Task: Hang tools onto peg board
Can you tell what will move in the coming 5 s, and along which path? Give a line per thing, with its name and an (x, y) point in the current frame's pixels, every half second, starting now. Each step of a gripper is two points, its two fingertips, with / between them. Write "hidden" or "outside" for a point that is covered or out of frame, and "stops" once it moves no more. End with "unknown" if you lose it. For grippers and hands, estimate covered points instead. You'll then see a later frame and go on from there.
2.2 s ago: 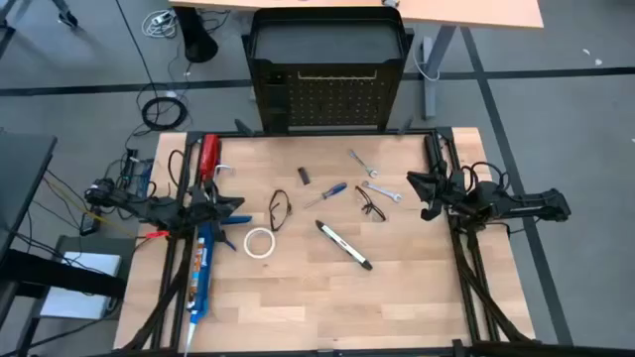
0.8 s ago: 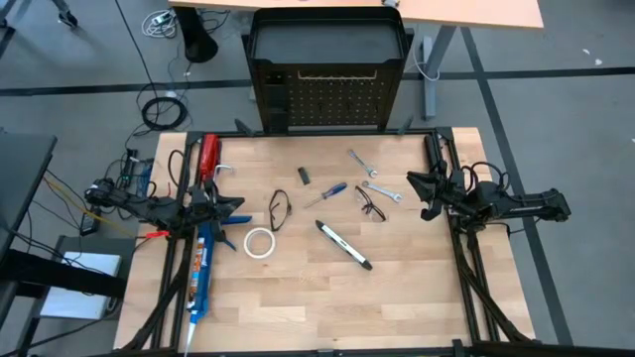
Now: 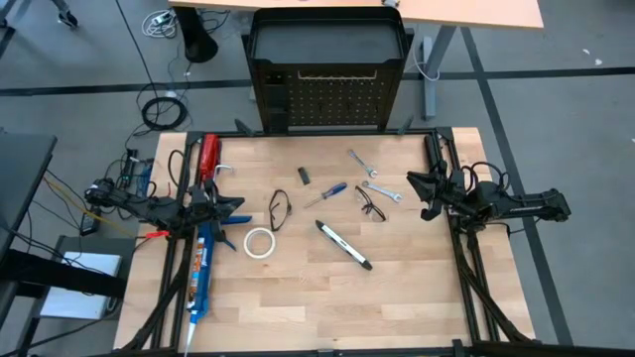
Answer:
robot's left gripper: (245, 200)/(245, 201) (245, 200)/(245, 201) (245, 200)/(245, 201) (245, 200)/(245, 201) (245, 200)/(245, 201) (245, 200)/(245, 201) (245, 200)/(245, 201) (242, 196)/(243, 197) (236, 183)/(236, 184) (237, 184)/(237, 185) (245, 189)/(246, 190)

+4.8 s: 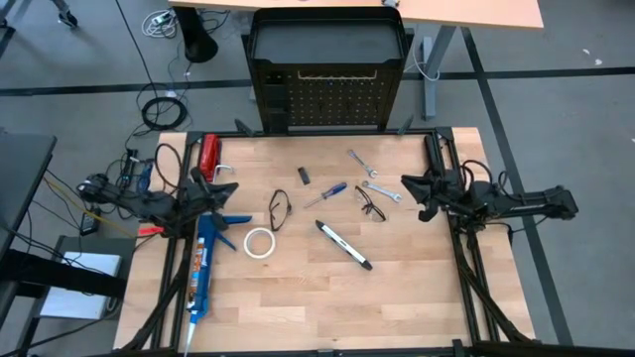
black-framed safety glasses: (280, 210) (280, 210) (280, 210) (280, 210) (280, 210) (280, 210) (277, 210) (282, 202) (291, 176) (302, 123) (295, 76)
robot's left gripper: (239, 185)/(240, 186) (260, 192)/(261, 193) (287, 204)/(287, 205) (283, 212)/(285, 215) (280, 223)/(284, 234) (277, 226)/(282, 235) (280, 230)/(280, 231) (283, 227)/(283, 227) (296, 200)/(296, 201) (306, 153)/(306, 154) (300, 102)/(300, 103)
robot's right gripper: (400, 180)/(401, 176) (391, 180)/(392, 176) (378, 177)/(379, 173) (376, 172)/(379, 168) (369, 173)/(372, 168) (362, 177)/(364, 172) (361, 178)/(363, 173) stops

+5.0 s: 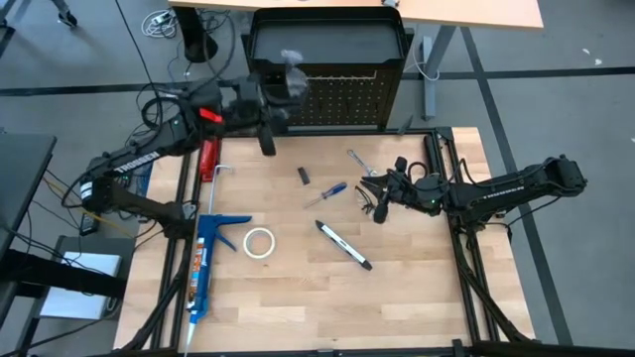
black-framed safety glasses: (295, 76) (269, 31) (285, 14) (275, 2) (276, 10) (278, 18) (273, 25) (270, 30) (271, 34) (275, 39) (277, 42)
robot's left gripper: (300, 102)/(300, 103) (284, 53)/(284, 54) (294, 38)/(294, 38) (284, 12)/(285, 13) (282, 4)/(282, 5) (284, 35)/(284, 35) (278, 43)/(278, 44) (276, 50)/(276, 51) stops

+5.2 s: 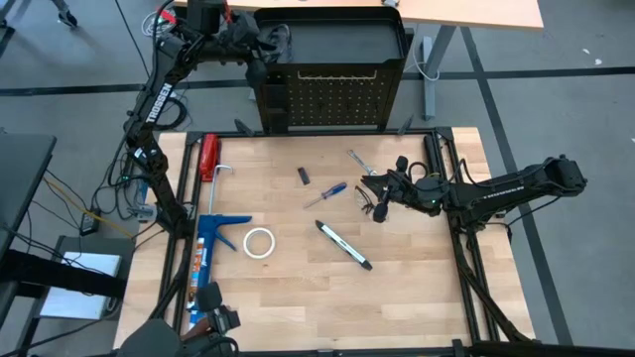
robot's left gripper: (276, 47)/(279, 54) (279, 41)/(282, 50) (286, 47)/(288, 58) (307, 117)/(307, 126) (301, 164)/(302, 171) (295, 177)/(297, 183) (293, 186)/(295, 192) stops
robot's right gripper: (361, 180)/(362, 177) (361, 180)/(362, 177) (360, 179)/(362, 176) (363, 193)/(364, 190) (371, 203)/(373, 198) (359, 199)/(362, 193) (359, 198)/(363, 190) (361, 203)/(361, 199) (370, 223)/(369, 220) (377, 228)/(374, 215) (356, 223)/(361, 209)

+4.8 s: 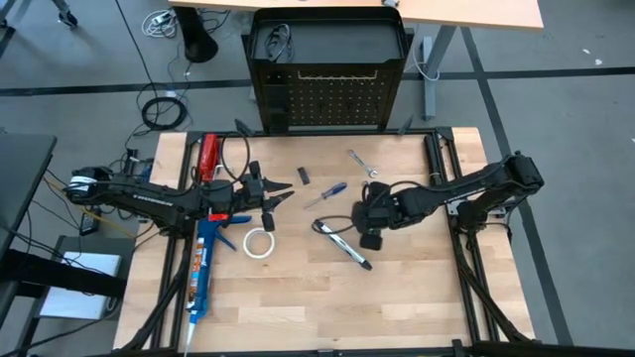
black-framed safety glasses: (372, 201) (373, 203) (376, 210) (377, 212) (377, 212) (377, 212) (377, 213) (376, 220) (375, 226) (370, 208) (371, 149)
robot's right gripper: (359, 224)/(362, 209) (361, 222)/(365, 208) (377, 236)/(379, 221) (387, 240)/(388, 226) (390, 244)/(388, 231) (387, 245)/(383, 234) (388, 240)/(384, 230) (393, 239)/(390, 229) (400, 232)/(399, 231) (385, 226)/(385, 225) (364, 169)/(364, 168)

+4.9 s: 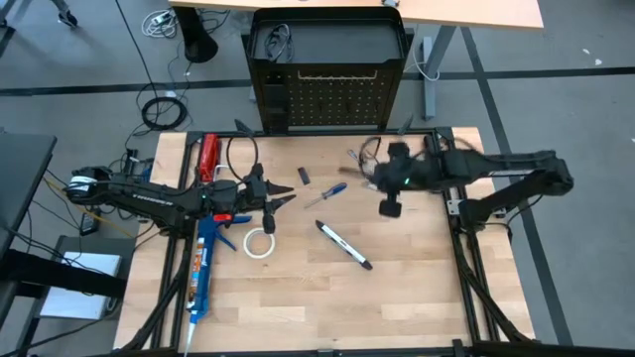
black-framed safety glasses: (370, 160) (377, 108) (380, 79) (383, 50) (373, 123) (368, 186) (374, 203) (377, 213) (378, 212) (379, 209) (381, 204)
robot's right gripper: (369, 180)/(370, 179) (365, 133)/(365, 131) (367, 97)/(367, 95) (367, 86)/(367, 85) (361, 176)/(361, 175) (368, 212)/(368, 211) (372, 224)/(373, 222) (372, 223)/(375, 215) (376, 237)/(379, 227) (374, 237)/(378, 227) (381, 234)/(381, 232)

